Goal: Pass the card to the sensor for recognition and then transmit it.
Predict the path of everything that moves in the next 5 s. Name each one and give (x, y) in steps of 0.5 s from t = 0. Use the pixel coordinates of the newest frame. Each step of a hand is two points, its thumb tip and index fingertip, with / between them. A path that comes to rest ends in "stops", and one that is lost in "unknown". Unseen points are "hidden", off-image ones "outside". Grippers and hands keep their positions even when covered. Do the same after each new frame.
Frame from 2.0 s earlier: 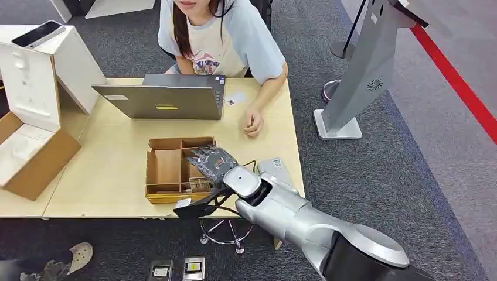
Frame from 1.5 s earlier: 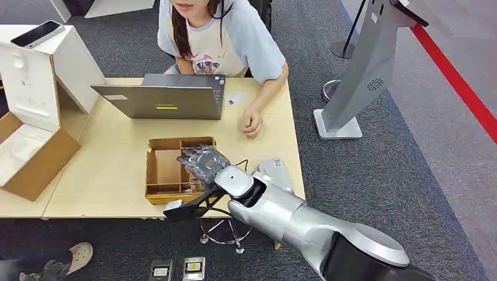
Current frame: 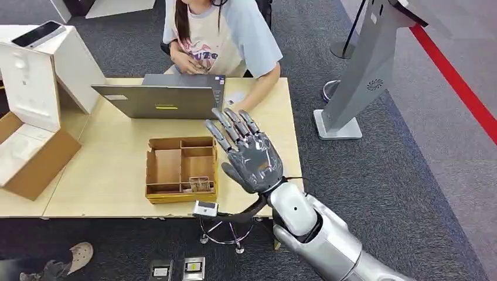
five-fingered robot hand: (223, 165)/(207, 122) (195, 203)/(164, 159) (167, 224)/(130, 185) (169, 210)/(137, 182) (180, 196)/(154, 174) (198, 185)/(177, 162) (207, 181)/(189, 158) (212, 175)/(193, 150) (209, 175)/(190, 150) (203, 179)/(188, 157) (200, 181)/(183, 160)
human hand on the left: (198, 64)/(206, 71) (186, 70)/(186, 76) stops

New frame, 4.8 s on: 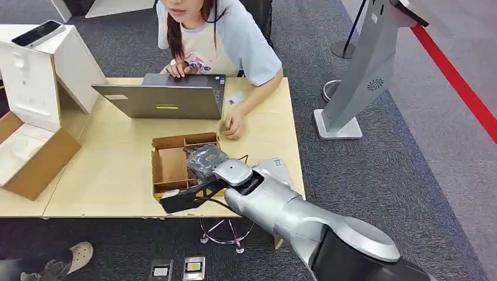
five-fingered robot hand: (200, 181)/(187, 161) (199, 182)/(177, 158) (198, 182)/(176, 158) (203, 181)/(182, 156) (207, 180)/(187, 155) (210, 179)/(190, 154) (207, 180)/(193, 160) (205, 181)/(194, 164) stops
human hand on the left: (189, 70)/(183, 77) (189, 70)/(183, 77) (189, 70)/(183, 77) (189, 70)/(183, 77) (186, 70)/(179, 76) (182, 69)/(174, 75) (149, 73)/(143, 78) (130, 75)/(125, 81) stops
human hand on the right: (224, 128)/(223, 134) (223, 127)/(221, 135) (217, 138)/(221, 151) (216, 140)/(222, 153) (216, 139)/(222, 153) (215, 138)/(221, 152) (217, 144)/(222, 157) stops

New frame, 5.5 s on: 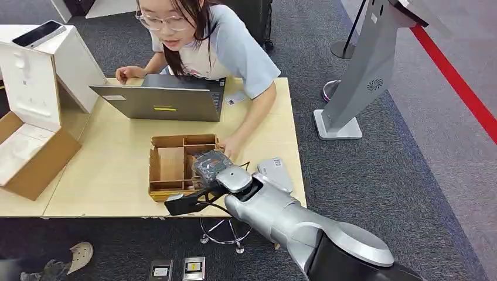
five-fingered robot hand: (202, 181)/(193, 169) (199, 177)/(189, 162) (197, 172)/(186, 156) (194, 172)/(180, 151) (192, 173)/(173, 148) (190, 175)/(166, 146) (189, 179)/(164, 152) (199, 179)/(180, 155) (203, 180)/(192, 160) (203, 179)/(196, 164) (202, 174)/(196, 163)
human hand on the right: (218, 144)/(225, 159) (223, 141)/(228, 154) (228, 137)/(231, 149) (234, 131)/(235, 141) (240, 123)/(240, 130) (245, 117)/(244, 122) stops

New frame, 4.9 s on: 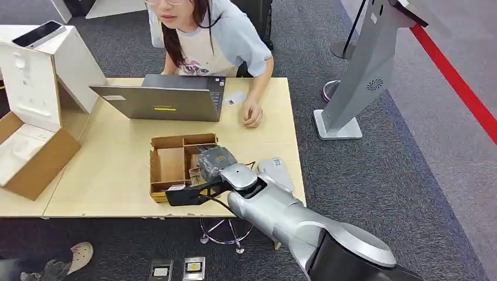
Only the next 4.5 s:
small printed card: (198, 175) (188, 158) (176, 139) (162, 111) (179, 91) (208, 88) hidden hidden (238, 93) (240, 93)
five-fingered robot hand: (203, 178)/(199, 167) (194, 161)/(186, 146) (183, 141)/(173, 122) (170, 112)/(161, 89) (188, 92)/(180, 68) (216, 92)/(212, 68) (217, 101)/(213, 58) (230, 114)/(232, 68) (259, 126)/(273, 97) (304, 153)/(306, 134)
human hand on the left: outside outside outside outside outside (154, 76)/(144, 77) (172, 72)/(166, 76) (188, 71)/(184, 78) (194, 73)/(190, 82) (196, 74)/(191, 82)
human hand on the right: (245, 117)/(245, 123) (246, 117)/(246, 123) (242, 107)/(241, 113) (210, 73)/(207, 85) (178, 83)/(175, 105) (206, 88)/(198, 98) outside outside (240, 88)/(241, 103) (241, 89)/(243, 104)

